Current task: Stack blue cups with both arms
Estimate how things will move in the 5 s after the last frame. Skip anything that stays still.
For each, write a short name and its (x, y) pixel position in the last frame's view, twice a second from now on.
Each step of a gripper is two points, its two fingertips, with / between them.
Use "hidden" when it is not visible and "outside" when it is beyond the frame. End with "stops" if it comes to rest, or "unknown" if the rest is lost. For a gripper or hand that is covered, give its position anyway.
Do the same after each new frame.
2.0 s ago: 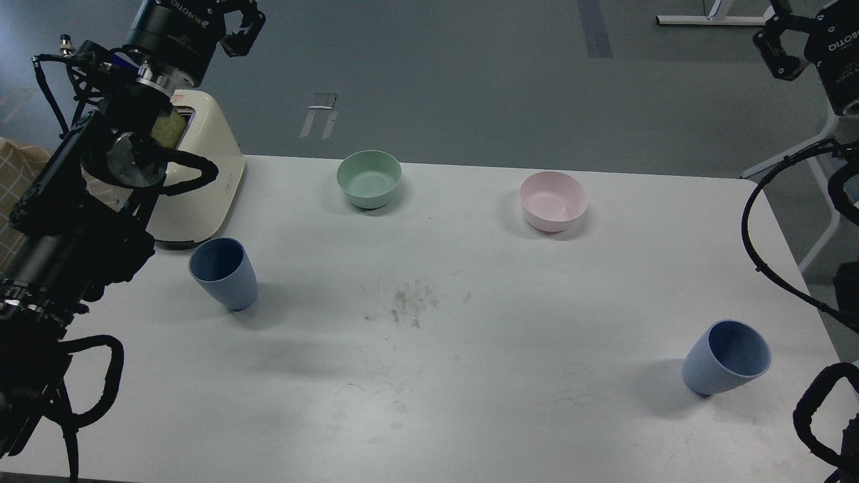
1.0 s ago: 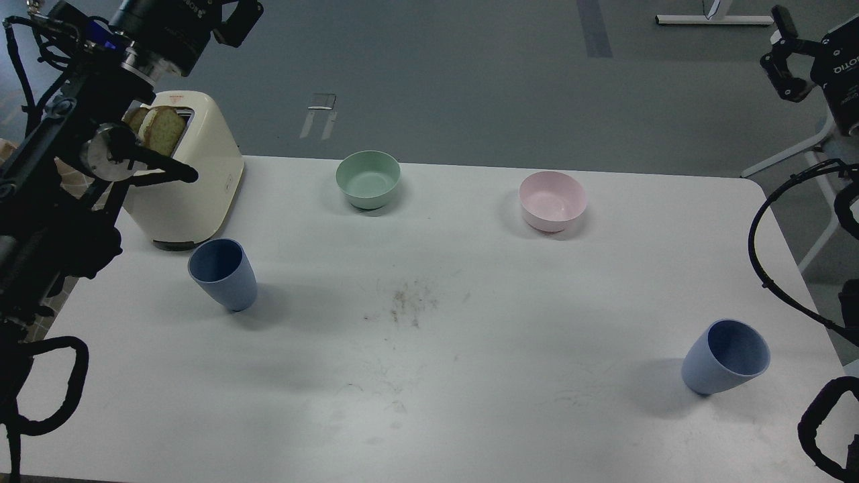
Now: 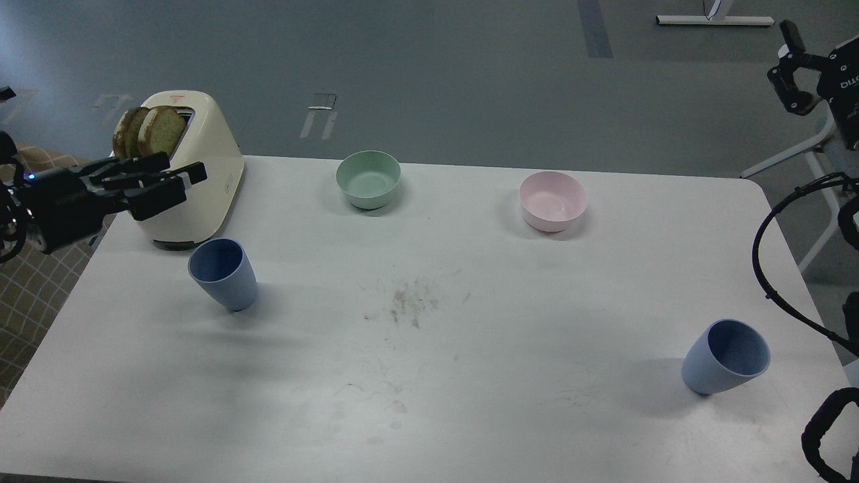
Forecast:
blue cup: (224, 274) (224, 274) (229, 267) (236, 259) (270, 229) (409, 257) (446, 280) (439, 277) stops
robot's left gripper: (203, 174)/(172, 165) (211, 236)/(184, 227) (215, 247)/(199, 242) (208, 252)/(208, 252) (237, 196)/(237, 196) (409, 229)/(409, 229) (446, 252)/(446, 252) (437, 248)/(437, 248) (442, 254)/(419, 217) (403, 51)/(374, 63) outside
robot's right gripper: outside/(794, 14) outside/(797, 15) outside/(796, 20) outside/(797, 20) outside/(810, 31) outside outside outside outside outside outside

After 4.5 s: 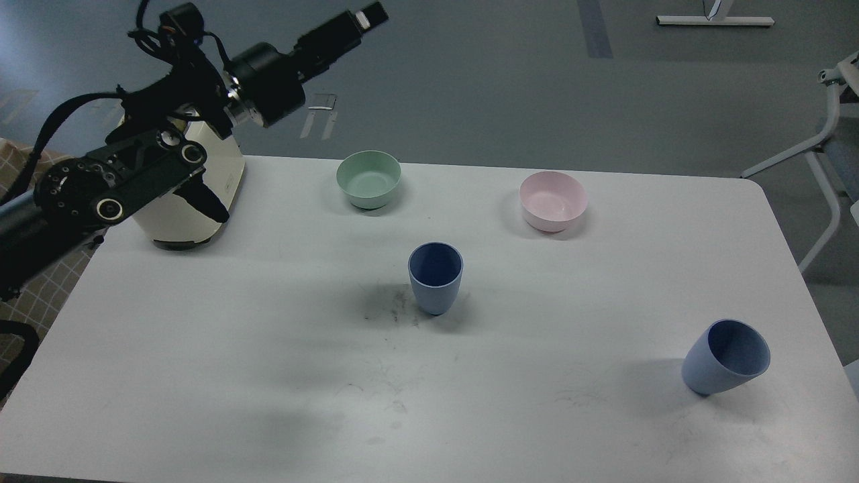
blue cup: (725, 357) (725, 357) (725, 357) (725, 357) (724, 357) (723, 357) (731, 324) (753, 238) (580, 119) (438, 174) (428, 206)
robot's left gripper: (385, 18)/(361, 41) outside outside/(194, 4) outside/(209, 10) outside/(223, 0) outside outside outside outside outside/(248, 4) outside
robot's right gripper: outside outside (762, 154)/(804, 177) (726, 273)/(782, 278) (731, 327)/(787, 325) (744, 338)/(758, 338) (747, 338)/(747, 338) (791, 240)/(791, 240) (605, 90)/(605, 90) (456, 159)/(456, 159) (444, 182)/(444, 182)

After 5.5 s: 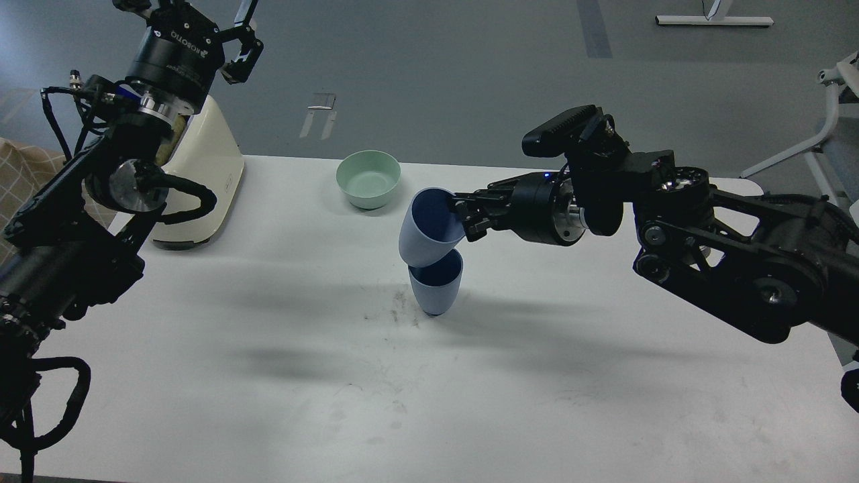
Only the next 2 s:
blue cup: (432, 227) (440, 237) (442, 244) (439, 252) (436, 260)
robot's right gripper: (448, 202)/(448, 202) (457, 214)/(457, 214) (452, 222)/(461, 216) (439, 205)/(485, 182) outside

